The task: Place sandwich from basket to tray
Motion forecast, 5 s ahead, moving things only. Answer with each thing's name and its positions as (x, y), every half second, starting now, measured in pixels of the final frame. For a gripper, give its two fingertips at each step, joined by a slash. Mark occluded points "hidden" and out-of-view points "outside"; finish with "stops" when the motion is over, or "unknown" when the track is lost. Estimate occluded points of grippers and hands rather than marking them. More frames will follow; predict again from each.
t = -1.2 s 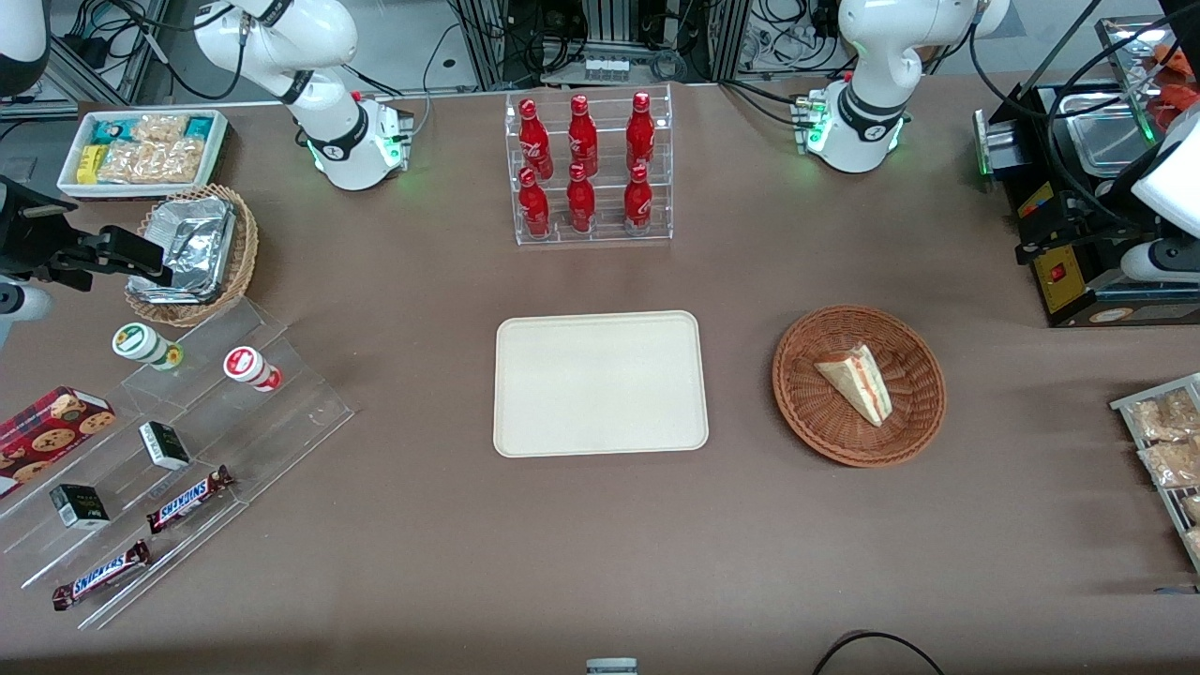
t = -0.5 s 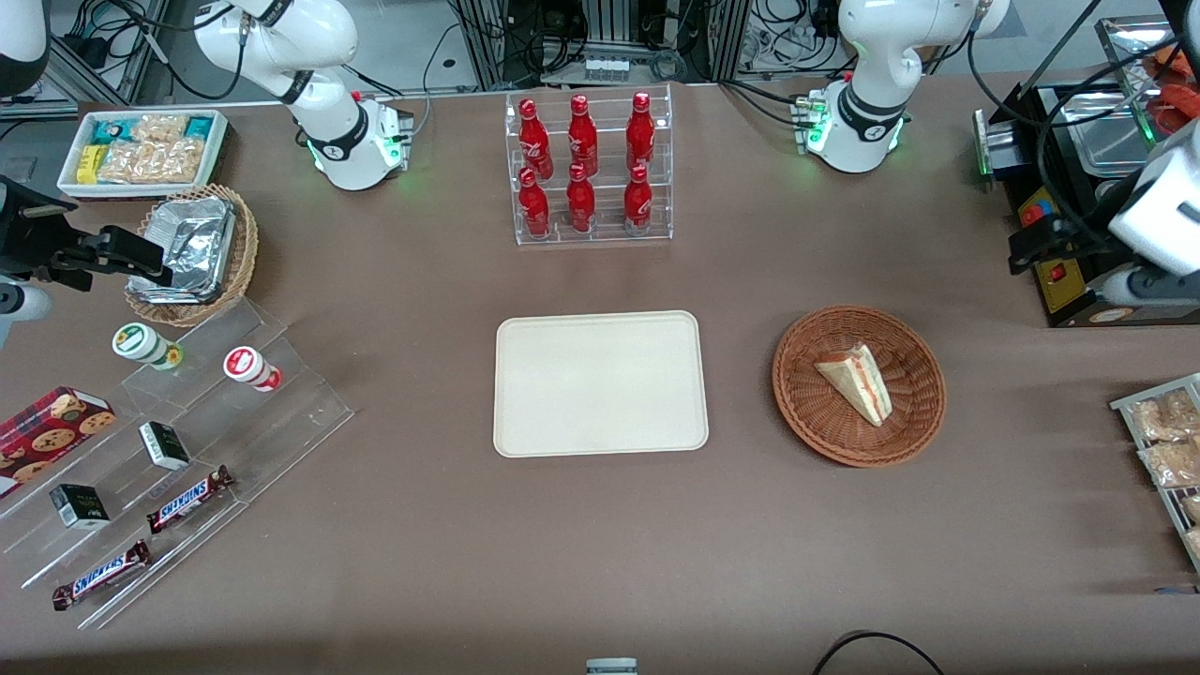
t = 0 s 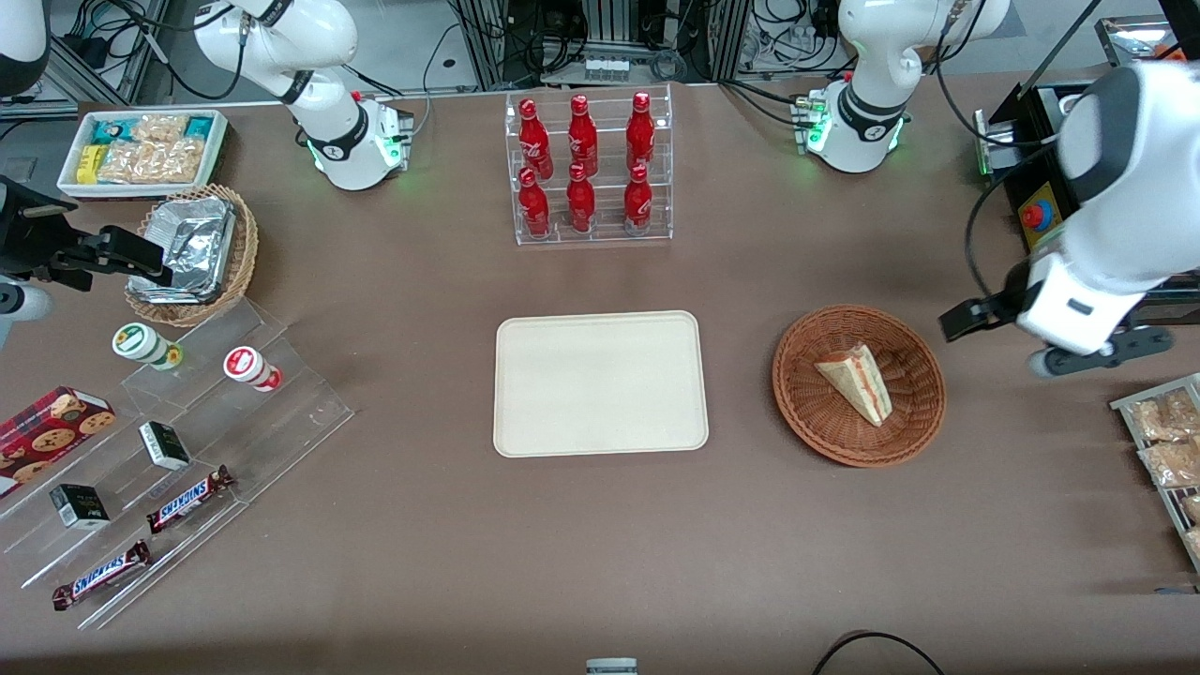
wrapped triangular sandwich: (857, 383) (857, 383) (857, 383) (861, 385) (865, 387) (870, 390) (745, 376) (640, 370) (597, 374) stops
gripper: (950, 335)/(1015, 318) (884, 367)/(932, 339) (849, 366)/(891, 338) (835, 371)/(876, 345) (844, 372)/(867, 357) (861, 367)/(870, 362) (731, 338)/(740, 337) (633, 337)/(642, 337) (591, 349)/(600, 350) stops

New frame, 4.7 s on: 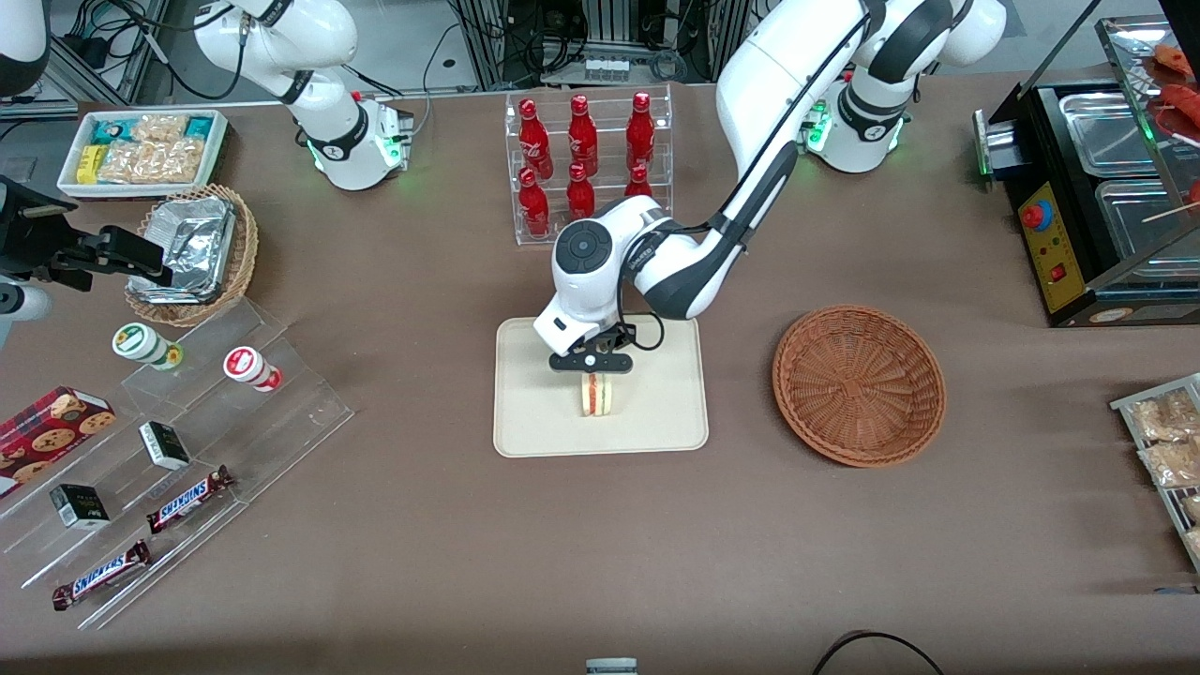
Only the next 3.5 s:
gripper: (594, 352)/(602, 352) (585, 354)/(613, 353) (581, 358)/(637, 347) (718, 351)/(779, 326) (897, 295)/(969, 280) (994, 238)/(1073, 236) (1015, 246)/(1096, 247) (1022, 273)/(1105, 276)

